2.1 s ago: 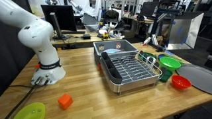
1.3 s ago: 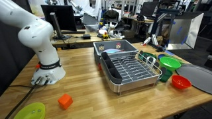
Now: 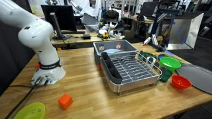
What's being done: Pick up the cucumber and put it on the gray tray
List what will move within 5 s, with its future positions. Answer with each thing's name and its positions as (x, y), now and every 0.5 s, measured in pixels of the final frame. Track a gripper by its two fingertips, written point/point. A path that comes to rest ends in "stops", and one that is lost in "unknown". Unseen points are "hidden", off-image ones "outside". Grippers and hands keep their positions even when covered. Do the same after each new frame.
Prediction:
gripper: outside/(203, 36) outside/(203, 36) outside/(201, 37) (209, 44)/(193, 42) (203, 43)/(189, 42) (203, 43)/(189, 41) (201, 45)/(188, 45) (189, 47)/(178, 48) (188, 47)/(177, 48) (187, 48)/(176, 49) (180, 50)/(171, 52)

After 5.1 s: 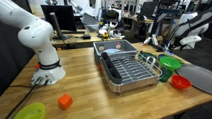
green cucumber: (172, 58) (172, 58) (172, 58) (172, 58) (173, 59) (173, 59) (176, 56) (179, 53) (179, 52) (173, 55) (173, 55)
gripper: (180, 50)/(171, 52) (178, 53)/(170, 55) (177, 54)/(169, 56) (176, 55)/(168, 57) (175, 57)/(168, 59) (173, 60)/(169, 61) (174, 56)/(170, 56) (179, 52)/(175, 52) (179, 52)/(175, 51) (172, 57)/(168, 56) (172, 58)/(168, 56)

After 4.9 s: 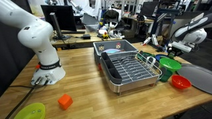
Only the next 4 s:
green cucumber: (172, 55) (177, 55) (190, 57) (200, 65) (200, 72) (201, 80) stops
gripper: (172, 58)/(168, 56) (178, 57)/(174, 54) (191, 59)/(186, 56) (203, 67)/(198, 64) (204, 78)/(198, 74) (205, 85)/(200, 80) (207, 84)/(199, 76) (203, 75)/(193, 65) (200, 69)/(190, 60)

